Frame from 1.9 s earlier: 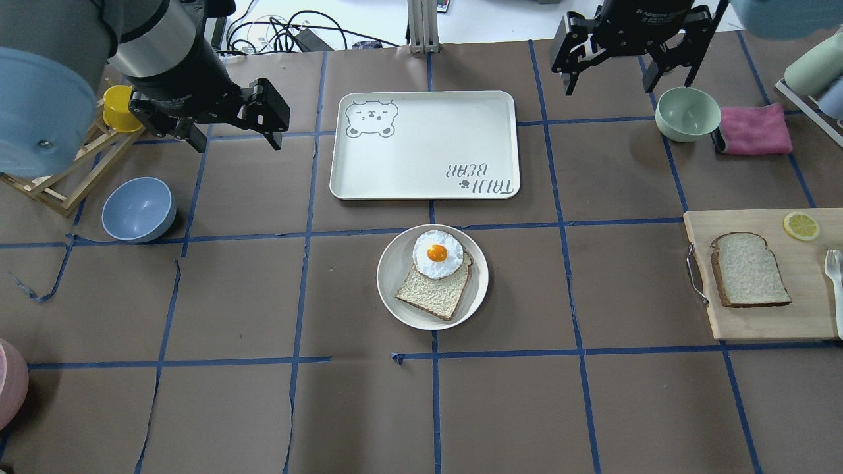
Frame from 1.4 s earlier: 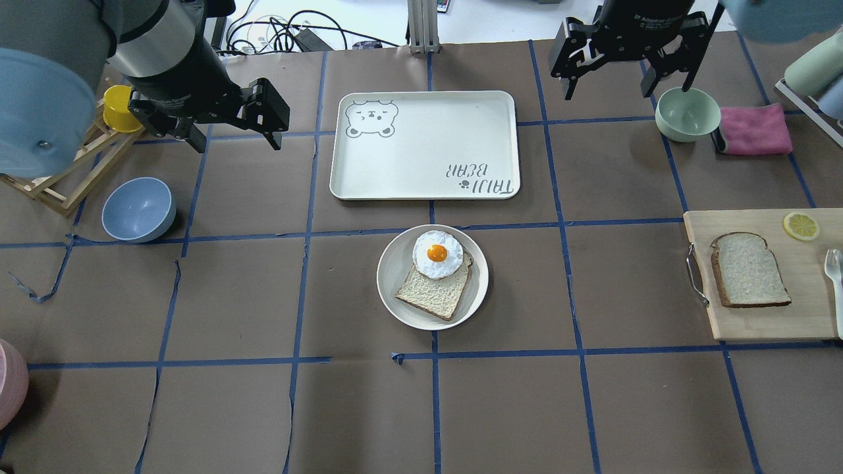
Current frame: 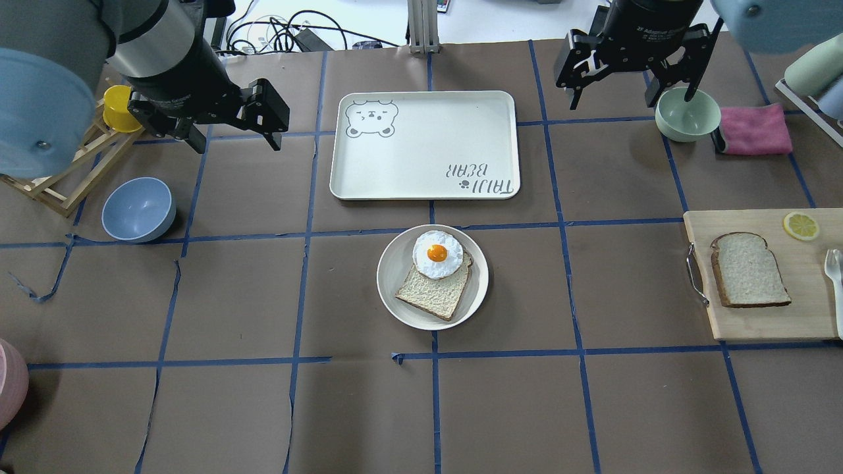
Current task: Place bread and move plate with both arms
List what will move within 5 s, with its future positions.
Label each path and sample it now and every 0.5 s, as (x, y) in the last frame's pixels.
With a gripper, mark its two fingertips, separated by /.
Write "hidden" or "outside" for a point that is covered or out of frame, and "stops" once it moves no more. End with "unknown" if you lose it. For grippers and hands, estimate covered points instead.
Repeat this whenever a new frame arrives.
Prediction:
robot's right gripper: (574, 103)/(645, 102) (577, 106)/(649, 104) (579, 107)/(650, 105) (578, 106)/(650, 104) (579, 106)/(650, 104) (578, 105)/(649, 103) (584, 107)/(655, 105) (658, 146)/(723, 149) (698, 208)/(756, 212) (699, 235)/(753, 237) (704, 252)/(754, 253)

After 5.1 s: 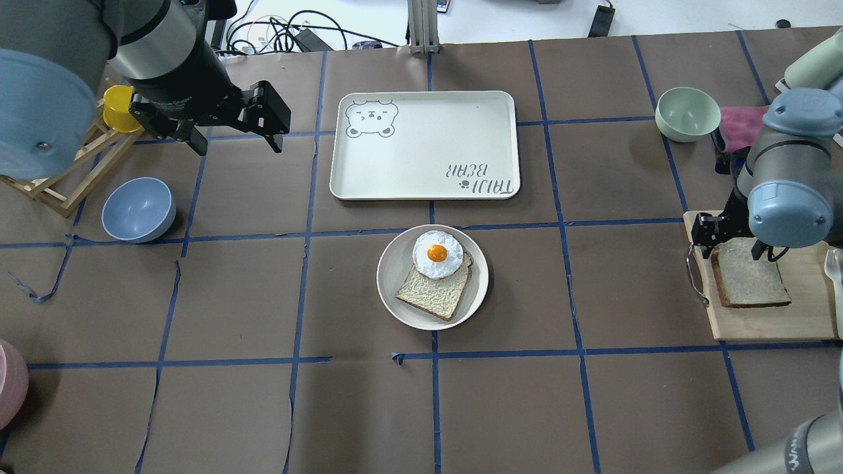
dark-crusted bread slice: (750, 270) (754, 274) (758, 273) (760, 270) (753, 245) (740, 212) (591, 186) (487, 222) (459, 243) (442, 263) (435, 272)
robot's right gripper: (706, 253)/(754, 255) (713, 263)/(754, 265) (727, 272)/(735, 272) (734, 267)/(735, 267) (742, 250)/(742, 250) (718, 207)/(718, 207) (585, 177)/(585, 177) (479, 210)/(479, 210) (440, 235)/(440, 235) (434, 255)/(434, 255) (435, 260)/(435, 260)

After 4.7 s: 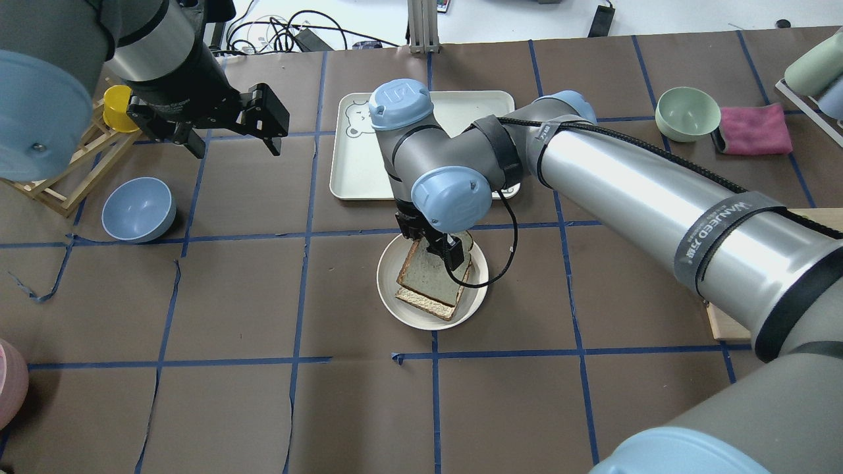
dark-crusted bread slice: (436, 269) (435, 273) (437, 271) (432, 267) (432, 267) (432, 267) (426, 261) (421, 261) (420, 259) (425, 232) (422, 177)
round white plate: (432, 276) (432, 276) (432, 276) (432, 276) (432, 276) (432, 276) (432, 276) (430, 278) (428, 275) (429, 247) (426, 192)
light-crusted bread slice: (435, 283) (435, 283) (435, 283) (435, 283) (435, 283) (435, 283) (435, 283) (433, 283) (431, 281) (431, 253) (428, 196)
robot's left gripper: (212, 151)/(280, 148) (213, 153)/(280, 150) (215, 157)/(282, 154) (229, 178)/(293, 174) (272, 215)/(327, 202) (327, 259)/(375, 243) (352, 287)/(394, 275) (369, 292)/(388, 287) (376, 284)/(380, 283) (380, 255)/(382, 254) (378, 197)/(380, 196)
robot's right gripper: (434, 257)/(434, 257) (434, 260)/(435, 260) (422, 241)/(443, 257) (419, 199)/(453, 220) (492, 123)/(547, 137) (544, 83)/(615, 86) (556, 89)/(628, 82) (567, 95)/(639, 85) (569, 89)/(641, 81) (571, 80)/(643, 73) (571, 79)/(643, 72)

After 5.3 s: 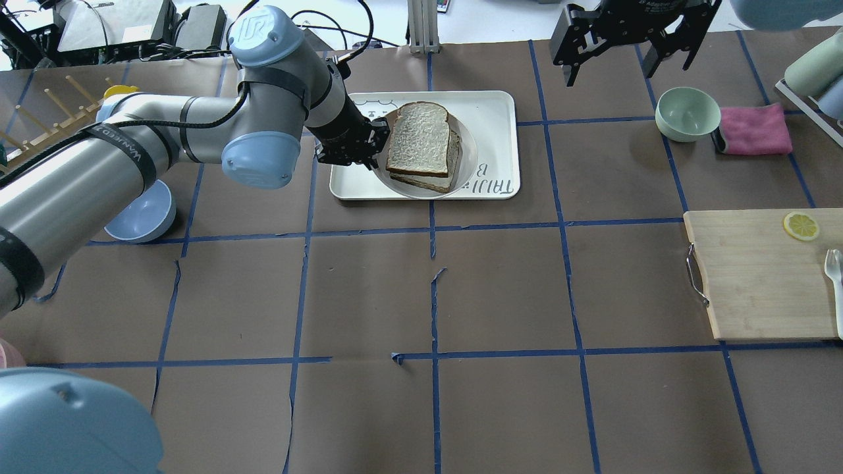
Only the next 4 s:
dark-crusted bread slice: (419, 140) (421, 121) (421, 126) stops
round white plate: (424, 153) (427, 131) (427, 134) stops
light-crusted bread slice: (425, 157) (428, 135) stops
robot's left gripper: (374, 165)/(376, 164) (379, 143)/(381, 142) (380, 149)/(382, 148) (374, 153)/(385, 147) (341, 149)/(383, 127) (288, 157)/(346, 138) (233, 187)/(303, 176) (229, 172)/(298, 164) (220, 155)/(288, 147)

